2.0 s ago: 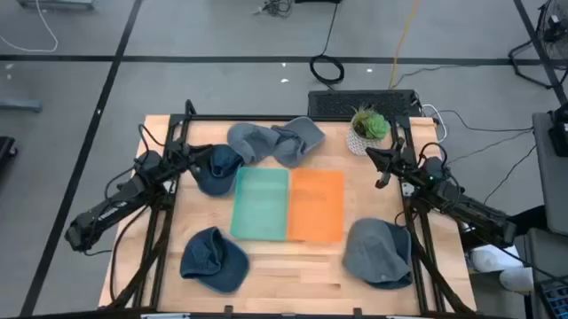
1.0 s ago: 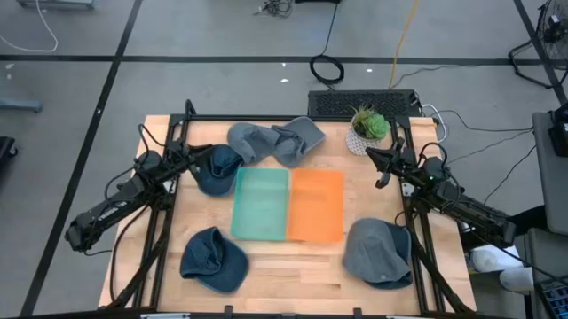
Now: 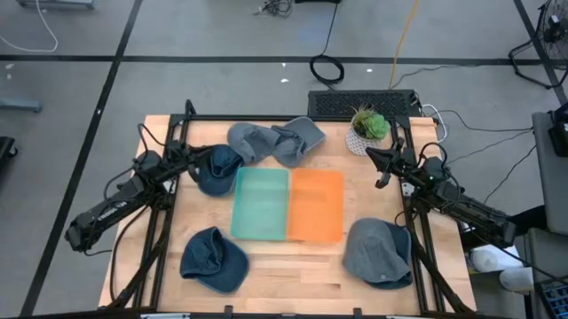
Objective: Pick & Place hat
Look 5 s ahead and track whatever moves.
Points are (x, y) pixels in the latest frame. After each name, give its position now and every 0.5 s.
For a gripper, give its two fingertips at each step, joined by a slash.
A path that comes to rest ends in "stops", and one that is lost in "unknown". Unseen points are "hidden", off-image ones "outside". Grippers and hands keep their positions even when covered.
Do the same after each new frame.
robot's left gripper: (214, 148)/(215, 150) (202, 138)/(207, 148) (203, 131)/(207, 145) (211, 128)/(217, 138) (207, 143)/(217, 149) (185, 153)/(199, 157) (193, 152)/(206, 158) (186, 158)/(200, 162) (186, 160)/(200, 165) (193, 166)/(205, 171) (202, 170)/(214, 173)

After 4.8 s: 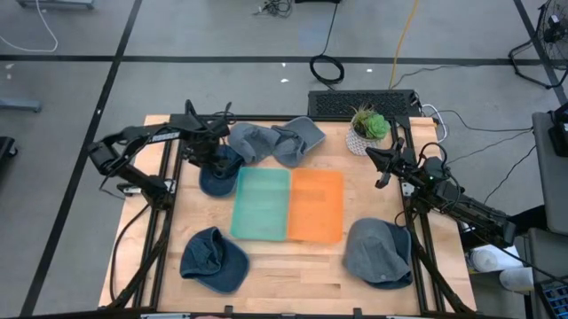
dark blue baseball cap: (220, 171) (220, 171) (219, 172) (214, 160) (209, 147) (210, 124) (215, 96) (217, 67) (215, 48) stops
robot's left gripper: (202, 170)/(215, 174) (201, 170)/(208, 172) (202, 171)/(203, 171) (195, 159)/(196, 159) (190, 145)/(191, 145) (190, 122)/(190, 123) (196, 100)/(196, 101) (198, 72)/(199, 72) (203, 65)/(203, 65) (199, 61)/(199, 61) (207, 65)/(207, 65)
robot's right gripper: (366, 150)/(366, 149) (366, 150)/(366, 149) (366, 150)/(366, 149) (366, 150)/(366, 149) (366, 150)/(366, 149) (366, 150)/(366, 149) (366, 150)/(366, 149) (367, 148)/(367, 148) (389, 130)/(389, 130) (387, 104)/(387, 100) (356, 96)/(357, 84)

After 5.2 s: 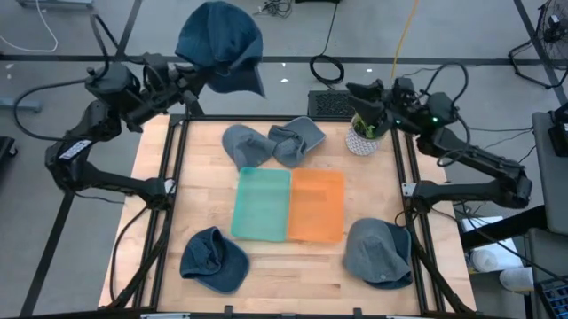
dark blue baseball cap: (221, 48) (241, 61) (246, 77) (268, 100) (282, 101) (285, 104) (285, 108) (305, 85) (321, 62) (326, 52) (332, 42)
robot's left gripper: (214, 66)/(214, 66) (237, 73)/(238, 74) (243, 78)/(243, 80) (263, 89)/(263, 90) (276, 91)/(276, 92) (275, 93)/(275, 94) (276, 87)/(276, 95) (266, 68)/(270, 90) (259, 68)/(258, 82) (255, 72)/(250, 84) (258, 68)/(255, 81)
robot's right gripper: (346, 97)/(344, 86) (334, 95)/(322, 93) (324, 101)/(308, 106) (325, 106)/(304, 112) (331, 114)/(307, 120) (326, 114)/(314, 116) (324, 114)/(324, 114) (346, 94)/(346, 94) (356, 75)/(356, 75) (353, 68)/(353, 68) (337, 77)/(337, 77)

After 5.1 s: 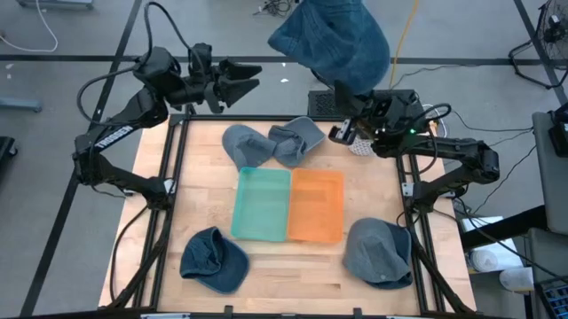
dark blue baseball cap: (333, 40) (323, 44) (314, 47) (305, 51) (291, 57) (272, 64) (262, 102) (255, 141) (261, 155) (270, 177) (277, 194)
robot's left gripper: (259, 68)/(256, 81) (277, 74)/(275, 90) (296, 79)/(293, 95) (297, 77)/(293, 92) (292, 82)/(292, 82) (271, 81)/(270, 81) (249, 128)/(248, 128) (237, 158)/(236, 159) (243, 170)/(242, 170) (255, 198)/(254, 199) (257, 206)/(257, 206)
robot's right gripper: (337, 79)/(337, 79) (335, 81)/(335, 81) (326, 86)/(326, 86) (315, 92)/(315, 92) (311, 92)/(312, 88) (307, 116)/(306, 97) (321, 123)/(319, 104) (326, 111)/(324, 100) (327, 113)/(323, 106) (320, 121)/(315, 115) (299, 144)/(294, 138)

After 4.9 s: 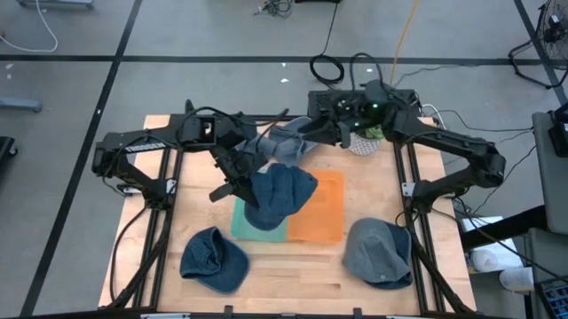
dark blue baseball cap: (277, 194) (277, 194) (277, 194) (279, 191) (282, 187) (289, 179) (300, 167) (312, 170) (317, 191) (316, 205) (313, 211)
robot's left gripper: (258, 206)/(257, 206) (258, 205)/(258, 205) (258, 205)/(257, 206) (261, 200)/(260, 200) (260, 198)/(259, 199) (265, 172)/(260, 180) (248, 117)/(244, 132) (202, 86)/(206, 104) (187, 80)/(193, 99) (188, 78)/(194, 97) (189, 83)/(195, 101)
robot's right gripper: (302, 139)/(297, 133) (293, 161)/(287, 152) (286, 170)/(281, 161) (289, 191)/(283, 182) (288, 186)/(287, 186) (302, 178)/(302, 177) (308, 163)/(308, 163) (314, 169)/(314, 169) (314, 191)/(314, 191) (318, 202)/(318, 202) (312, 209)/(312, 209)

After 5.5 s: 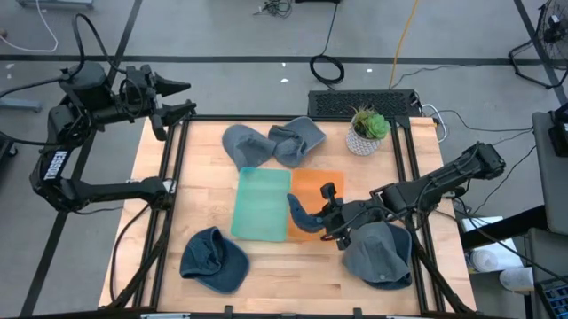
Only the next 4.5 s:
dark blue baseball cap: (310, 216) (313, 217) (311, 214) (313, 212) (312, 209) stops
robot's left gripper: (191, 86)/(196, 104) (191, 86)/(196, 104) (191, 86)/(196, 104) (191, 86)/(196, 104) (191, 85)/(196, 103) (191, 86)/(196, 103) (191, 86)/(196, 104) (191, 86)/(196, 104) (194, 93)/(196, 110) (198, 124)/(198, 139)
robot's right gripper: (310, 219)/(310, 219) (310, 217)/(310, 217) (307, 204)/(307, 204) (310, 199)/(310, 199) (310, 195)/(310, 194) (309, 199)/(307, 187) (309, 190)/(309, 172) (305, 193)/(307, 174) (301, 193)/(303, 173) (299, 171)/(303, 152)

